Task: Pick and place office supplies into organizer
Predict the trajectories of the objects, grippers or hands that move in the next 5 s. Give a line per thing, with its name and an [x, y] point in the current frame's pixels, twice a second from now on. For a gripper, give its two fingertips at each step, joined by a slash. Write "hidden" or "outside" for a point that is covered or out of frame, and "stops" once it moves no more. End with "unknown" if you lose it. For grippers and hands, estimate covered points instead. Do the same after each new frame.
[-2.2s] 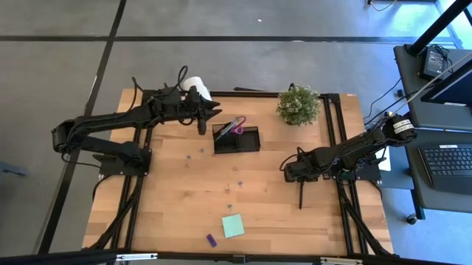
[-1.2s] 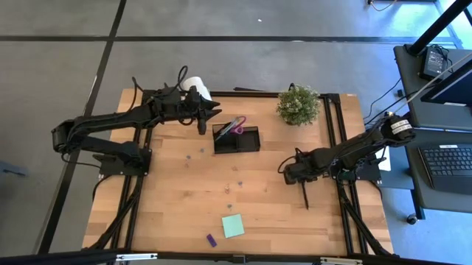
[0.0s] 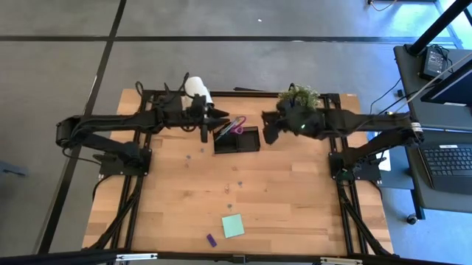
black pen: [265, 121] [254, 122] [248, 125] [243, 127] [242, 127] [242, 127] [242, 127] [238, 126] [232, 124] [226, 123] [224, 127]
robot's left gripper: [229, 115]/[230, 120] [243, 125]/[242, 130] [244, 121]/[243, 127] [243, 120]/[243, 126] [243, 117]/[243, 123] [243, 119]/[243, 121] [243, 119]/[243, 121] [243, 121]/[243, 123] [237, 115]/[238, 117] [231, 115]/[231, 117] [230, 121]/[231, 123]
robot's right gripper: [262, 116]/[264, 115] [252, 110]/[253, 108] [246, 114]/[247, 112] [239, 118]/[240, 116] [239, 118]/[240, 116] [239, 118]/[240, 116] [238, 118]/[240, 115] [240, 121]/[244, 110] [263, 127]/[268, 116] [263, 131]/[269, 121] [263, 132]/[269, 122]

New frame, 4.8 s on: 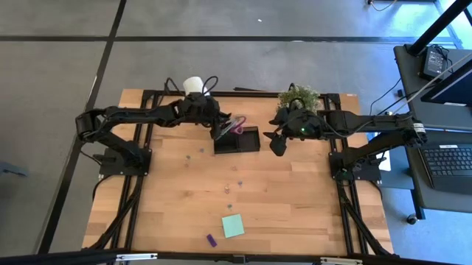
robot's left gripper: [229, 117]/[230, 119] [231, 124]/[232, 126] [231, 123]/[232, 126] [230, 119]/[231, 123] [223, 129]/[223, 134] [223, 160]/[222, 166] [227, 185]/[226, 192] [219, 215]/[215, 221] [215, 231]/[210, 236] [213, 235]/[209, 241] [214, 234]/[208, 241]

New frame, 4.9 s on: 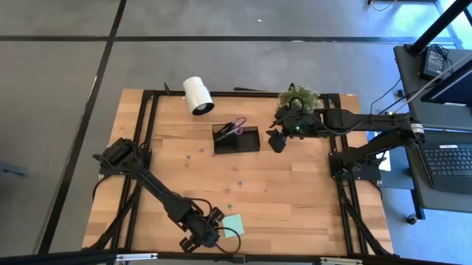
robot's left gripper: [215, 234]/[208, 241] [215, 236]/[208, 243] [215, 236]/[209, 241] [212, 236]/[208, 240] [213, 237]/[210, 239] [215, 228]/[213, 231] [222, 194]/[222, 197] [225, 150]/[225, 154] [227, 144]/[228, 147] stops

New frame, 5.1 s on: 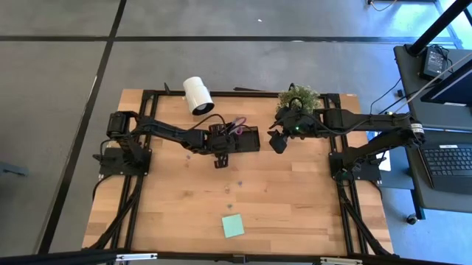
mint green sticky note pad: [233, 226] [233, 226] [233, 226] [233, 226] [233, 226] [234, 227] [235, 228] [236, 227] [239, 222] [241, 219] [243, 216]
robot's left gripper: [226, 143]/[227, 147] [227, 143]/[228, 148] [236, 177]/[235, 182] [223, 202]/[222, 207] [225, 218]/[224, 222] [226, 221]/[226, 223] [226, 222]/[226, 224] [227, 225]/[227, 227] [231, 218]/[230, 220] [232, 216]/[231, 218] [235, 210]/[234, 213]
robot's right gripper: [268, 133]/[274, 124] [268, 133]/[275, 124] [268, 135]/[274, 126] [265, 155]/[268, 145] [260, 170]/[262, 158] [256, 174]/[259, 163] [251, 177]/[253, 166] [257, 183]/[258, 170] [263, 218]/[257, 206] [252, 228]/[247, 217] [252, 228]/[246, 218]

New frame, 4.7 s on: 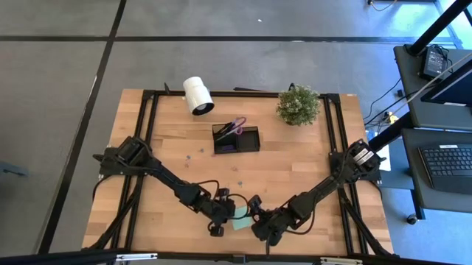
mint green sticky note pad: [241, 218] [244, 215] [246, 212] [245, 210] [245, 210] stops
robot's left gripper: [232, 214]/[232, 216] [236, 210]/[236, 212] [237, 208]/[237, 211] [234, 209]/[234, 211] [235, 214]/[235, 214] [235, 212]/[235, 212] [233, 212]/[233, 212] [233, 210]/[233, 210] [234, 207]/[234, 207] stops
robot's right gripper: [252, 228]/[246, 218] [251, 223]/[245, 214] [249, 218]/[244, 209] [248, 216]/[244, 207] [245, 211]/[242, 202] [245, 213]/[241, 205] [244, 213]/[242, 208] [245, 215]/[242, 209] [245, 217]/[242, 211] [242, 220]/[240, 215] [242, 222]/[240, 216]

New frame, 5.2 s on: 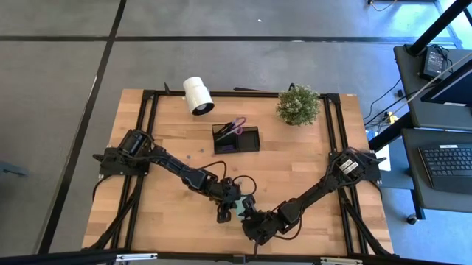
mint green sticky note pad: [243, 207] [243, 205] [243, 205] [243, 204] [243, 203] [243, 203] [243, 203] [244, 202] [246, 190] [254, 163] [262, 155]
robot's left gripper: [234, 207]/[234, 207] [234, 207]/[234, 207] [235, 209]/[235, 209] [236, 210]/[236, 210] [238, 210]/[238, 210] [237, 211]/[237, 211] [237, 212]/[237, 212] [239, 212]/[239, 213] [238, 207]/[237, 211] [224, 191]/[224, 194] [209, 176]/[209, 179]
robot's right gripper: [242, 220]/[239, 214] [244, 214]/[242, 209] [245, 209]/[244, 206] [244, 210]/[243, 206] [242, 211]/[242, 207] [244, 209]/[244, 206] [244, 207]/[244, 207] [246, 206]/[246, 206] [249, 197]/[249, 197] [259, 165]/[259, 165] [264, 160]/[264, 160]

